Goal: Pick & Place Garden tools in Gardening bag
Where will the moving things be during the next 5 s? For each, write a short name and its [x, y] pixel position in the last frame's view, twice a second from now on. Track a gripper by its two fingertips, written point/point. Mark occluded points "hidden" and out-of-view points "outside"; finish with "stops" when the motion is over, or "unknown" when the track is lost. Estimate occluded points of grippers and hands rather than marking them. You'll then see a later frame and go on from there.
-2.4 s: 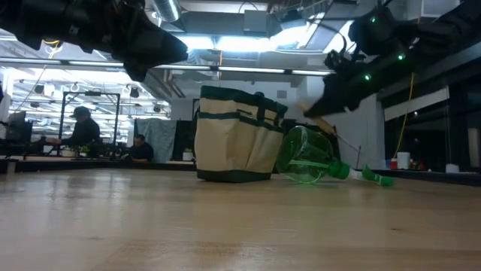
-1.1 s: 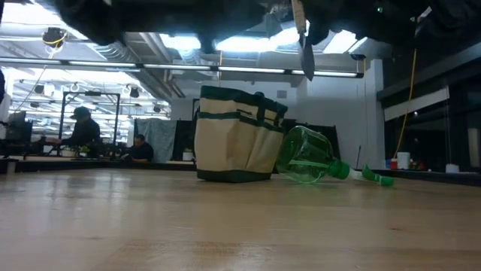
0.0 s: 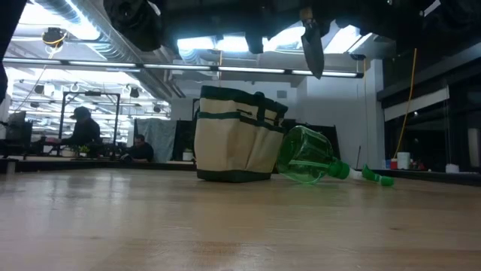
wooden-handled garden trowel: [310, 35] [293, 41] [236, 24] [228, 53] [218, 63] [205, 44] [193, 25] [187, 19] [189, 33] [180, 55] [152, 100]
robot's left gripper: [315, 3]/outside [302, 11]/[304, 8] outside [231, 48]/[232, 46] [234, 66]/[236, 62] [249, 56]/[251, 54] outside outside [198, 15]/[198, 11] [193, 48]/[194, 44] [162, 105]/[162, 102]
robot's right gripper: outside outside/[285, 7] [285, 13]/[280, 26] [283, 54]/[281, 63] [284, 68]/[283, 76] [284, 77]/[284, 83] [289, 94]/[290, 98] stops

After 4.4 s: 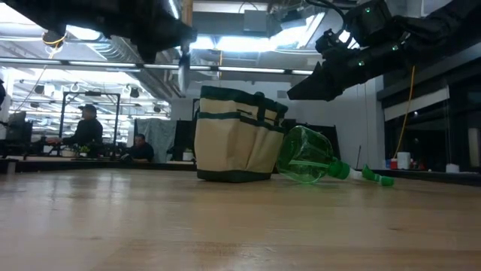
wooden-handled garden trowel: [186, 45] [156, 96] [134, 117] [111, 138] [99, 155] [92, 169] stops
robot's left gripper: [196, 38]/[196, 33] [171, 93]/[171, 89] [146, 121]/[146, 119] [126, 137]/[128, 136] [112, 168]/[115, 168] [111, 176]/[114, 176] [127, 164]/[131, 164] [133, 137]/[136, 136] [128, 139]/[131, 138] [122, 154]/[124, 154] [114, 167]/[115, 169]

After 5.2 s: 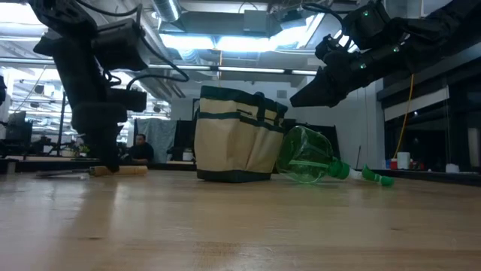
wooden-handled garden trowel: [94, 172] [93, 172] [92, 172] [92, 172] [90, 172] [87, 172] [117, 162] [142, 145] [171, 108] [200, 63] [219, 52]
robot's left gripper: [113, 169]/[114, 171] [121, 159]/[123, 161] [110, 158]/[115, 160] [110, 159]/[115, 161] [99, 172]/[104, 174] [102, 175]/[105, 176] [136, 165]/[138, 166] [151, 145]/[153, 146] [179, 107]/[181, 106] [202, 59]/[204, 57] [225, 49]/[227, 47]
robot's right gripper: [291, 101]/[293, 104] [291, 100]/[292, 104] [291, 100]/[292, 104] [291, 100]/[292, 104] [291, 100]/[292, 104] [291, 100]/[292, 104] [291, 100]/[292, 104] [291, 99]/[292, 104] [286, 79]/[285, 85] [281, 32]/[279, 39] [243, 31]/[243, 38]

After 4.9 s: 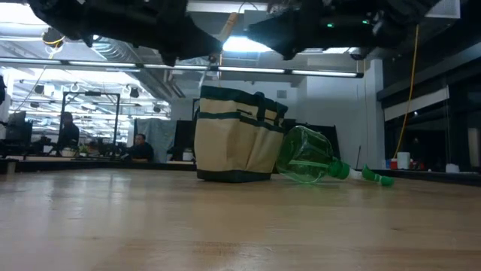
wooden-handled garden trowel: [217, 50] [228, 62] [228, 63] [249, 45] [251, 63] [250, 87] hidden hidden hidden hidden hidden
robot's left gripper: [219, 48]/[221, 46] [235, 54]/[237, 53] [235, 54]/[238, 51] [210, 55]/[211, 52] [169, 74]/[168, 69] [167, 101]/[165, 99] [167, 112]/[166, 111] stops
robot's right gripper: [253, 28]/[252, 35] [231, 29]/[230, 37] [231, 31]/[231, 35] [256, 10]/[256, 14] [251, 25]/[251, 28] [248, 67]/[248, 70] [247, 63]/[249, 73] [268, 49]/[268, 61] [315, 86]/[311, 98] [350, 139]/[344, 141] [343, 154]/[334, 153]

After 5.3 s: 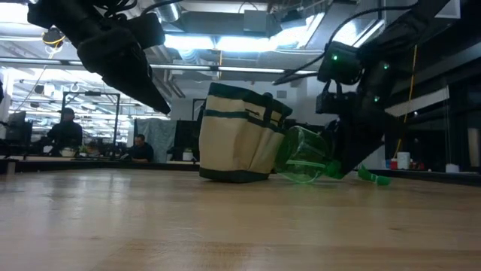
green spray bottle: [320, 159] [317, 157] [331, 152] [308, 116] [284, 79] [263, 53] [255, 66] [248, 78] [246, 86] [245, 93] [243, 99]
robot's right gripper: [342, 171]/[334, 169] [336, 177]/[330, 176] [355, 174]/[347, 175] [345, 130]/[335, 135] [293, 76]/[286, 78] [276, 73]/[274, 63] [272, 82]/[269, 70] [263, 86]/[260, 73] [265, 92]/[261, 78] [266, 95]/[260, 74] [263, 84]/[264, 68]

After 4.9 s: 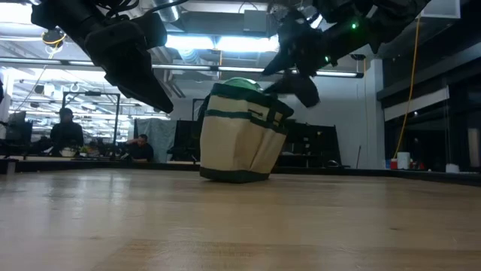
robot's left gripper: [170, 111]/[170, 108] [171, 110]/[170, 108] [173, 108]/[173, 106] [173, 108]/[173, 105] [176, 17]/[172, 10] outside [154, 7]/outside [145, 17]/[139, 9] stops
robot's right gripper: [264, 94]/[262, 76] [256, 35]/[256, 35] [243, 82]/[244, 84] [255, 92]/[254, 97] [274, 52]/[270, 63] [325, 63]/[317, 73] [343, 68]/[333, 76] [349, 73]/[337, 81] stops

